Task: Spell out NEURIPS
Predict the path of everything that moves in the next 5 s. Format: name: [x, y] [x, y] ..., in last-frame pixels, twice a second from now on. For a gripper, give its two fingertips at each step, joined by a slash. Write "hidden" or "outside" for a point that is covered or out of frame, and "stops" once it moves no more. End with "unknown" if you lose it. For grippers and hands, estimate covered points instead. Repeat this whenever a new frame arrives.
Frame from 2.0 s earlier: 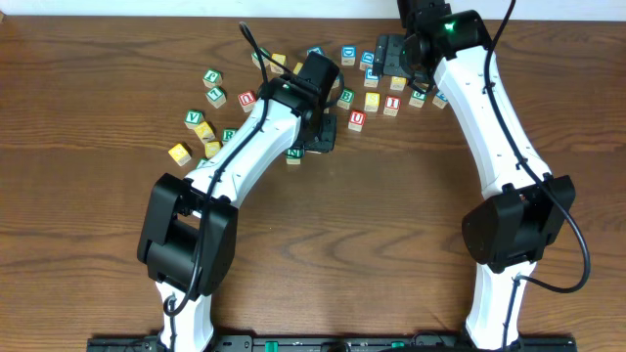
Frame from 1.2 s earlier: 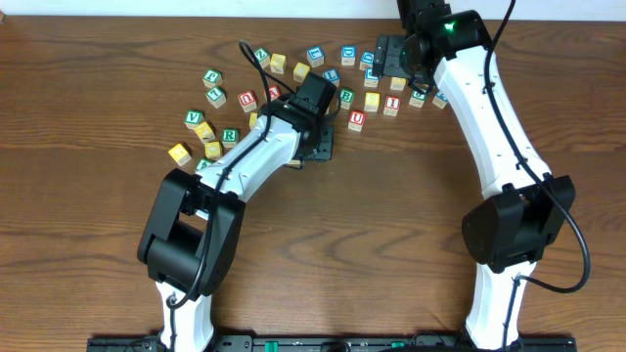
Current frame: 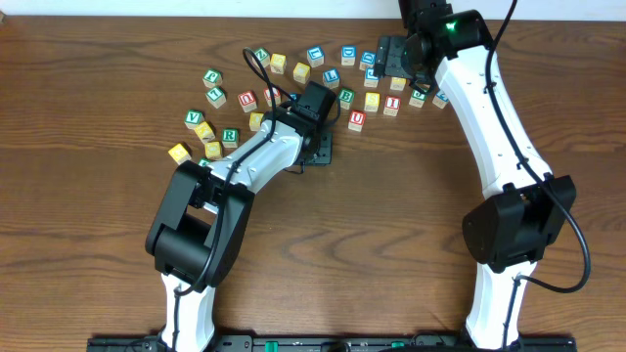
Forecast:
robot's left gripper: [315, 154]/[328, 155] [311, 153]/[330, 154] [311, 151]/[331, 152] [293, 107]/[315, 107] [232, 107]/[254, 105] [222, 104]/[244, 104] [222, 94]/[245, 94] [216, 93]/[238, 92] [223, 75]/[244, 73] [233, 92]/[256, 88] [240, 94]/[263, 90]
robot's right gripper: [384, 64]/[429, 71] [384, 64]/[429, 72] [384, 64]/[429, 72] [383, 64]/[431, 71] [379, 63]/[427, 71] [369, 66]/[417, 72] [369, 64]/[417, 71] [369, 64]/[416, 70] [369, 63]/[416, 70] [361, 66]/[408, 71] [362, 66]/[409, 71]

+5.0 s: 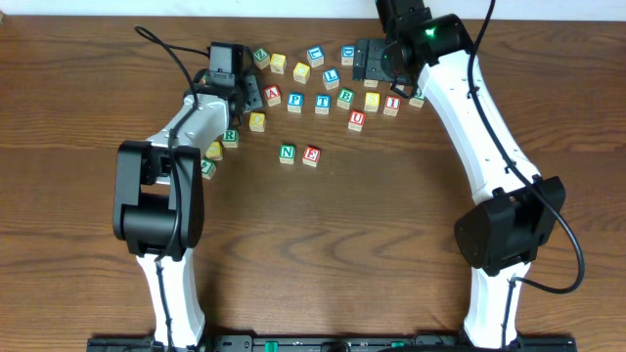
robot's left gripper: [240, 94]/[263, 90] [239, 93]/[260, 90] [241, 100]/[259, 96] [244, 98]/[256, 95] [251, 92]/[265, 90] [327, 133]/[340, 136] [354, 157]/[368, 162] [351, 155]/[372, 163] [297, 86]/[323, 89] [213, 68]/[241, 64] [208, 70]/[235, 66]
robot's right gripper: [362, 66]/[409, 71] [362, 66]/[409, 72] [362, 67]/[409, 73] [363, 67]/[411, 72] [366, 64]/[414, 69] [398, 53]/[444, 63] [409, 52]/[455, 64] [408, 54]/[456, 65] [396, 81]/[444, 79] [350, 144]/[381, 116] [343, 161]/[369, 142]

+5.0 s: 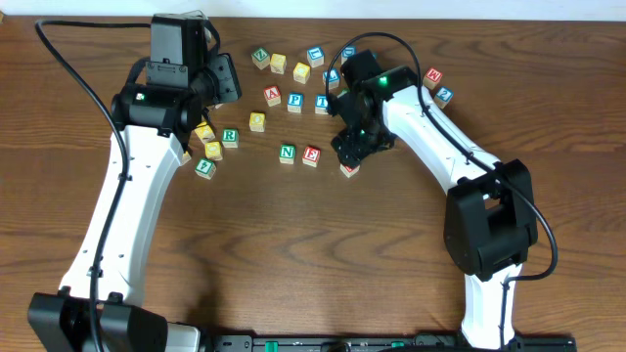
red U block: [349, 165] [349, 165] hidden hidden [338, 158] [335, 160] [335, 160] hidden [341, 155] [335, 155] [335, 155]
robot's left gripper: [208, 70]/[235, 66] [201, 70]/[229, 65] [198, 69]/[226, 64] [197, 69]/[225, 64] [197, 69]/[225, 64] [197, 69]/[225, 64] [197, 69]/[225, 64] [197, 70]/[225, 65] [197, 71]/[225, 66] [198, 74]/[226, 69] [198, 81]/[226, 76]
robot's right gripper: [343, 161]/[369, 142] [336, 168]/[356, 154] [344, 168]/[357, 161] [342, 163]/[354, 164] [330, 156]/[341, 162] [313, 144]/[343, 149] [318, 161]/[342, 145] [328, 162]/[340, 154] [334, 154]/[347, 154] [325, 154]/[341, 155] [321, 155]/[345, 157]

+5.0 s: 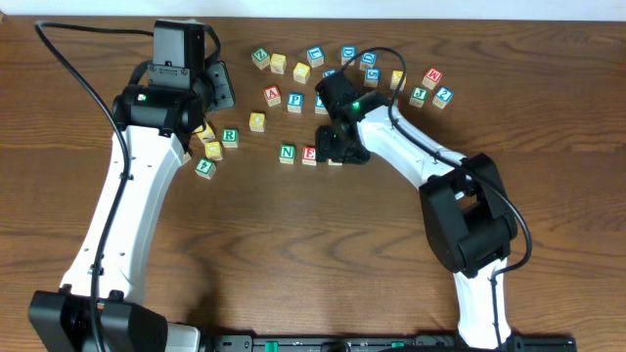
red U block: [335, 155] [335, 155] [335, 155] [334, 156] [330, 156] [326, 156] [319, 155] [317, 155] stops
robot's left gripper: [198, 81]/[226, 76] [221, 104]/[235, 101] [240, 119]/[242, 118] [240, 117]/[242, 116] [240, 117]/[242, 116] [240, 117]/[242, 116] [240, 117]/[242, 116] [240, 117]/[242, 116] [240, 117]/[242, 116] [238, 112]/[240, 112] [188, 91]/[197, 89]
robot's right gripper: [321, 155]/[345, 157] [355, 149]/[363, 150] [353, 152]/[356, 152] [347, 153]/[350, 153] [342, 154]/[345, 154] [335, 156]/[336, 156] [328, 152]/[329, 153] [326, 154]/[327, 155] [322, 155]/[326, 156] [330, 150]/[338, 151] [335, 125]/[354, 124]

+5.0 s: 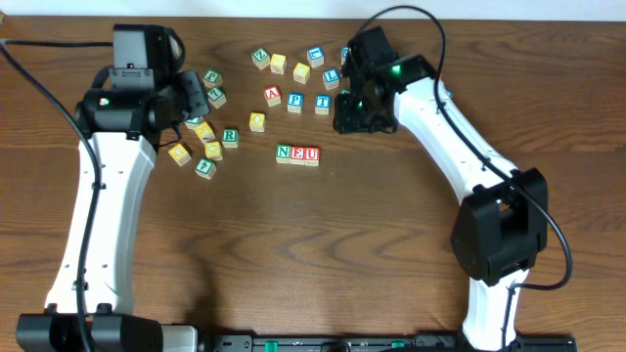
robot's left gripper: [188, 91]/[197, 89] [167, 88]/[182, 84] [157, 78]/[178, 74] [165, 83]/[185, 80] [159, 84]/[198, 79] [157, 84]/[206, 77] [156, 74]/[206, 67] [156, 67]/[205, 60] stops
robot's right gripper: [335, 125]/[354, 124] [335, 105]/[362, 101] [340, 79]/[373, 75] [340, 73]/[380, 67] [334, 66]/[383, 57] [332, 65]/[380, 57] [326, 64]/[372, 58] [321, 59]/[366, 52] [320, 55]/[365, 48] stops

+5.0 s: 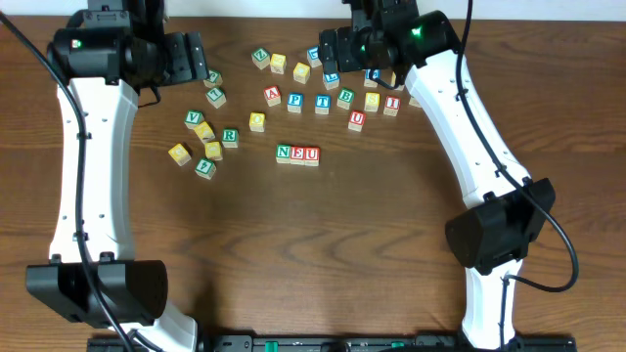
robot's left gripper: [155, 62]/[205, 55] [155, 62]/[205, 55] [168, 67]/[215, 61] [178, 77]/[221, 72] [213, 102]/[246, 101] [222, 117]/[249, 116] [221, 126]/[247, 125] [221, 138]/[246, 137] [234, 137]/[246, 136] [234, 135]/[245, 134] [282, 116]/[294, 117]
robot's right gripper: [320, 54]/[364, 48] [319, 55]/[363, 49] [317, 58]/[360, 54] [317, 60]/[360, 55] [319, 63]/[362, 59] [340, 62]/[384, 61] [361, 61]/[405, 62] [361, 61]/[405, 62] [361, 61]/[405, 62] [361, 61]/[405, 62] [382, 58]/[427, 62]

